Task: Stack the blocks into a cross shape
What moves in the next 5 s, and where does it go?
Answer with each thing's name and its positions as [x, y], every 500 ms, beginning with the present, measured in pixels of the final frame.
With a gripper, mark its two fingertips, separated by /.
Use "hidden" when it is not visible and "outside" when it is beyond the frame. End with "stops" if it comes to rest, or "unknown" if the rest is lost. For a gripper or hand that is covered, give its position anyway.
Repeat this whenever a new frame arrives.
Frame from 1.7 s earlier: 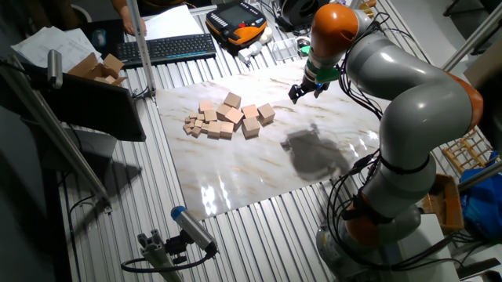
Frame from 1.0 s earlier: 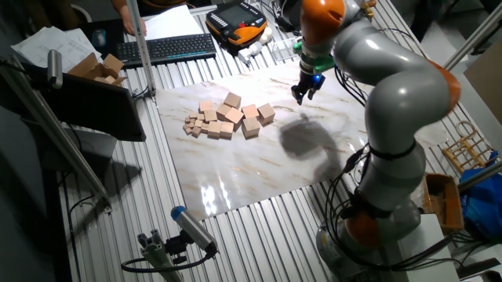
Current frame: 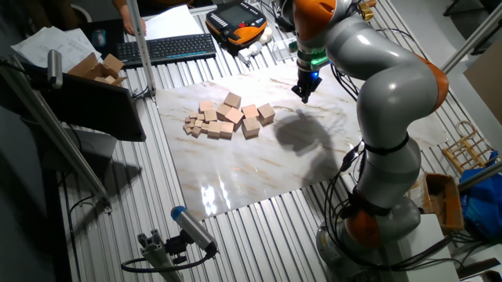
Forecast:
gripper: [304, 102]/[304, 102] [304, 102]/[304, 102] [304, 102]/[304, 102] [303, 102]/[303, 102] [303, 102]/[303, 102] [295, 102]/[298, 102] [275, 109]/[285, 107] [258, 115]/[273, 112] [258, 112]/[276, 107] [259, 114]/[277, 107] [260, 116]/[277, 110]

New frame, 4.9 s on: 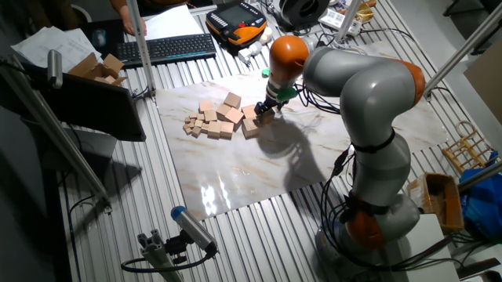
large wooden cube: [266, 114] [266, 114] [266, 114] [269, 112] [274, 110] [287, 106] [301, 102] [313, 102] [315, 104] [313, 107] [310, 109]
gripper: [260, 116]/[277, 110] [261, 118]/[278, 111] [260, 118]/[275, 113] [261, 118]/[273, 113] [270, 112]/[280, 107] [284, 107]/[295, 102] [296, 102]/[307, 98] [307, 103]/[318, 99] [310, 105]/[322, 101] [306, 109]/[317, 105] [306, 109]/[317, 106]

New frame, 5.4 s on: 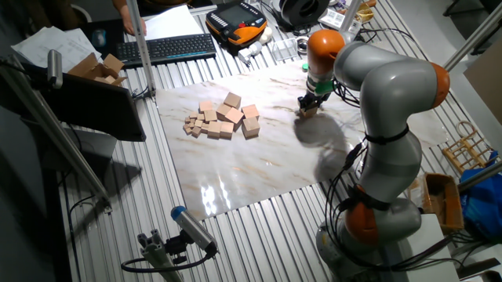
gripper: [304, 110]/[315, 107] [304, 111]/[315, 107] [302, 110]/[316, 107] [298, 103]/[312, 100] [288, 100]/[303, 97] [278, 104]/[298, 102] [268, 110]/[287, 108] [255, 114]/[275, 111] [248, 118]/[268, 115] [248, 121]/[265, 119] [247, 121]/[266, 119]

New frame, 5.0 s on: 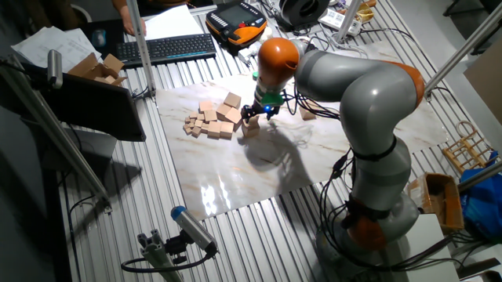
large wooden cube: [250, 128] [250, 128] [250, 128] [250, 128] [251, 128] [253, 127] [265, 122] [275, 117] [286, 115] [298, 114] [305, 113]
gripper: [247, 121]/[266, 119] [247, 121]/[267, 118] [246, 122]/[266, 119] [242, 125]/[261, 122] [241, 127]/[260, 124] [246, 128]/[259, 125] [257, 124]/[268, 120] [268, 119]/[279, 114] [280, 117]/[290, 111] [291, 116]/[301, 110] [303, 116]/[312, 109]

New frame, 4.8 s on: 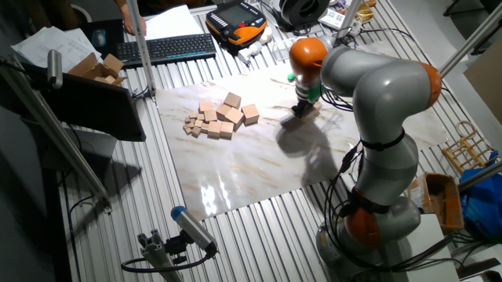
large wooden cube: [313, 108] [315, 107] [318, 106] [318, 106] [318, 106] [319, 105] [319, 105] stops
large wooden cube: [304, 114] [306, 113] [308, 113] [309, 113] [310, 113] [310, 112] [310, 112] [311, 111] [311, 112] stops
gripper: [298, 116]/[307, 109] [307, 115]/[316, 107] [305, 115]/[314, 106] [305, 115]/[314, 107] [304, 115]/[314, 106] [300, 114]/[314, 103] [294, 111]/[304, 104] [297, 116]/[300, 114] [304, 114]/[304, 114] [311, 115]/[311, 115] [313, 115]/[313, 115]

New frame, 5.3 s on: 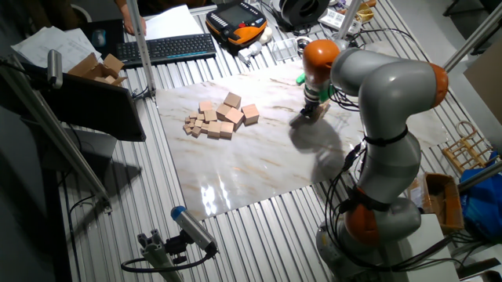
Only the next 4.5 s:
large wooden cube: [322, 103] [322, 103] [322, 103] [322, 103] [322, 103] [322, 103] [323, 103] [328, 99] [331, 97] [331, 96]
large wooden cube: [315, 113] [315, 113] [315, 113] [315, 113] [315, 113] [315, 113] [316, 112] [323, 110] [328, 108] [328, 108]
gripper: [307, 115]/[307, 115] [306, 114]/[306, 114] [304, 113]/[304, 113] [301, 113]/[301, 113] [303, 112]/[303, 112] [304, 112]/[304, 112] [308, 111]/[308, 111] [315, 109]/[315, 109] [320, 108]/[320, 108] [314, 102]/[314, 102]

